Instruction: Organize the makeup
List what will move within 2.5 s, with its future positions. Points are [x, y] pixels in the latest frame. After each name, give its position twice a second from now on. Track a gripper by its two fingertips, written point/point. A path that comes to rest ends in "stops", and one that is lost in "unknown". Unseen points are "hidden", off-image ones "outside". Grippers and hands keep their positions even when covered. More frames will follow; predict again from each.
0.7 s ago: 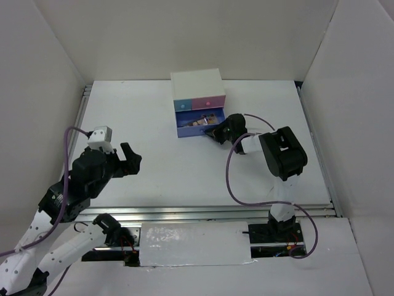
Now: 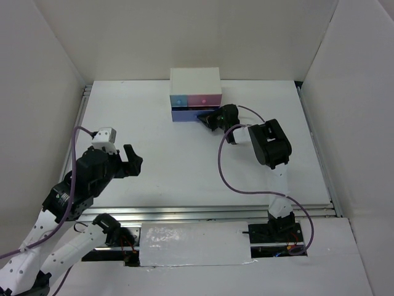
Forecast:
robot's left gripper: [119, 158]/[142, 157] [120, 157]/[142, 157] [121, 157]/[143, 157] [120, 157]/[143, 157] [103, 157]/[127, 150] [85, 157]/[109, 146]
robot's right gripper: [199, 116]/[199, 116] [198, 112]/[198, 113] [199, 111]/[199, 112] [200, 109]/[200, 110] [208, 119]/[213, 133] [243, 126]/[261, 129]

